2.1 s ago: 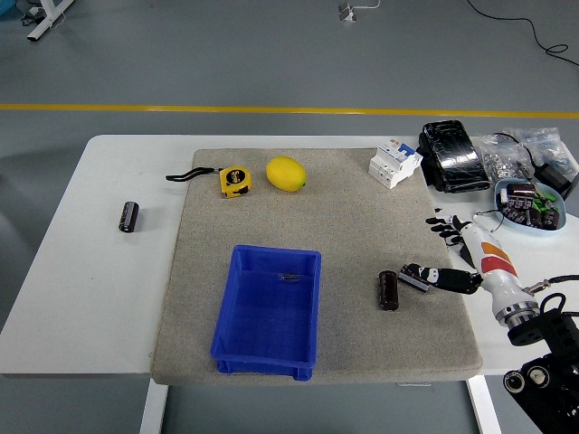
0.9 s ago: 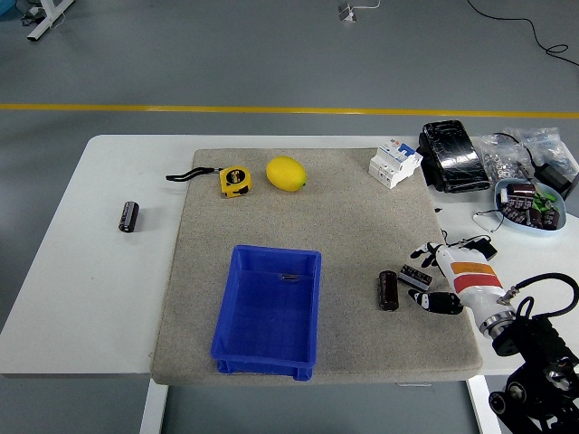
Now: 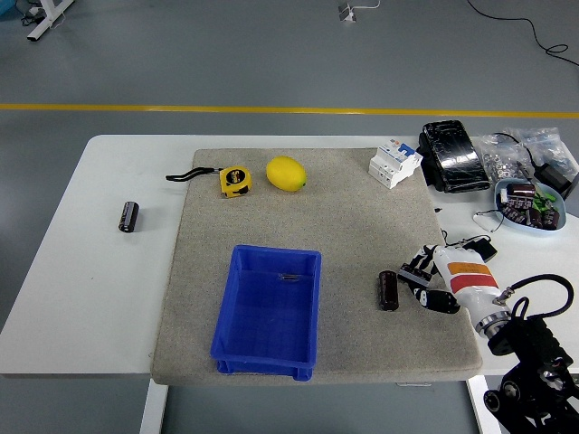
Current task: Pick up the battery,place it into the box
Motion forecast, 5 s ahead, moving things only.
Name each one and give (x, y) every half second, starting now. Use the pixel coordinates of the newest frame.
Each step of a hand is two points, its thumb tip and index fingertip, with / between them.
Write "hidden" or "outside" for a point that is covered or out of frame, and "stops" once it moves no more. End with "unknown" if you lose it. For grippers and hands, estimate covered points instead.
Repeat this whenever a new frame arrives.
black battery with grey stripe: (414, 277) (414, 277) (414, 277) (413, 277) (413, 277) (413, 277) (413, 277) (414, 276) (414, 273) (405, 264) (363, 269)
five-fingered robot hand: (410, 285)/(412, 265) (410, 285)/(412, 265) (414, 282)/(413, 263) (409, 281)/(409, 260) (401, 286)/(404, 257) (403, 291)/(406, 259) (407, 287)/(409, 264) (409, 286)/(412, 265) (409, 283)/(411, 262) (402, 276)/(403, 254) (362, 283)/(359, 258)

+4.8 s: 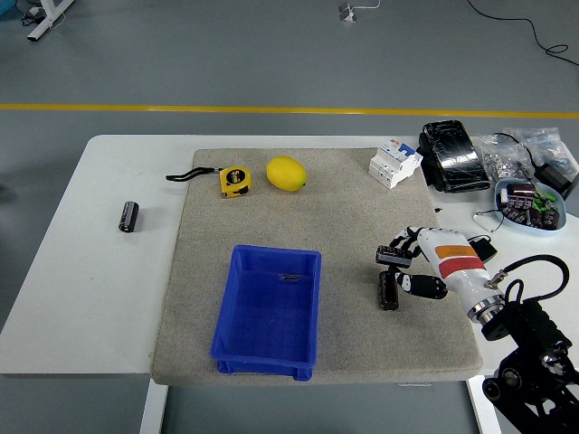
black battery with grey stripe: (394, 257) (316, 287) (267, 310) (255, 310) stops
five-fingered robot hand: (392, 270)/(391, 246) (316, 301)/(310, 275) (281, 313)/(266, 268) (293, 302)/(274, 237) (338, 291)/(324, 228) (353, 302)/(340, 241) (371, 306)/(358, 248) (378, 311)/(367, 255) (382, 312)/(374, 258) (383, 308)/(377, 259) (383, 302)/(378, 264)

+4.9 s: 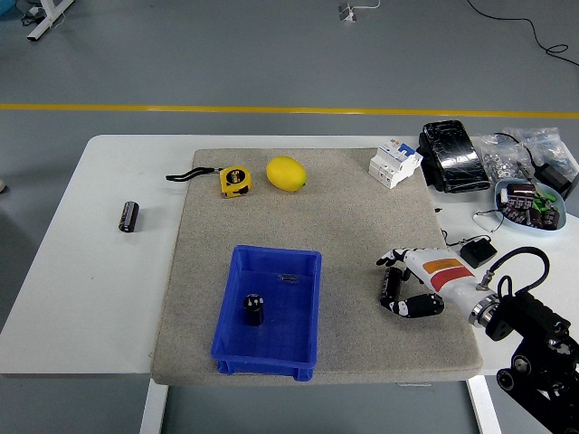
five-fingered robot hand: (383, 303)/(377, 263) (383, 299)/(381, 270) (383, 295)/(383, 275) (382, 294)/(381, 271) (379, 300)/(375, 259) (377, 305)/(373, 257) (373, 303)/(371, 260) (371, 301)/(370, 264) (372, 301)/(371, 269) (379, 306)/(371, 262) (380, 310)/(371, 262)

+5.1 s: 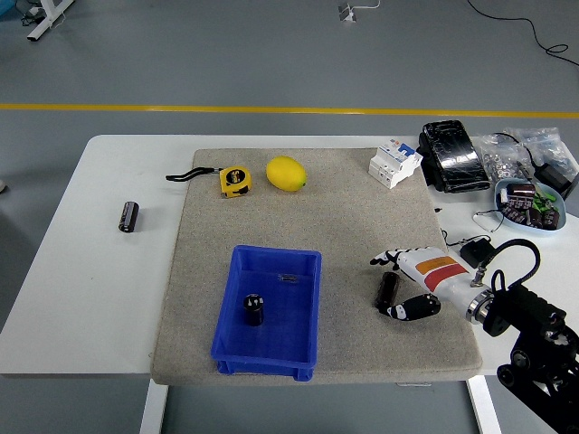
dark brown cylindrical battery: (387, 291) (386, 290) (385, 289) (384, 287) (382, 277) (359, 265) (311, 290) (299, 317) (298, 326) (296, 334) (296, 335)
five-fingered robot hand: (380, 310)/(371, 262) (377, 309)/(367, 263) (376, 306)/(369, 272) (375, 303)/(371, 276) (373, 294)/(370, 268) (350, 283)/(347, 256) (305, 309)/(297, 279) (293, 337)/(281, 304) (293, 340)/(274, 289) (295, 332)/(272, 279) (322, 278)/(310, 223)

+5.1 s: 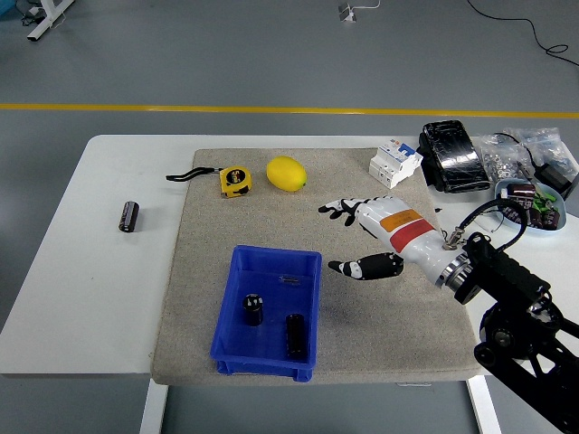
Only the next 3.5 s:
five-fingered robot hand: (329, 265)/(319, 210) (417, 214)/(430, 168) (465, 203)/(472, 185) (513, 195)/(494, 200) (541, 190)/(508, 189) (543, 190)/(509, 189) (536, 190)/(506, 190) (531, 188)/(505, 188)

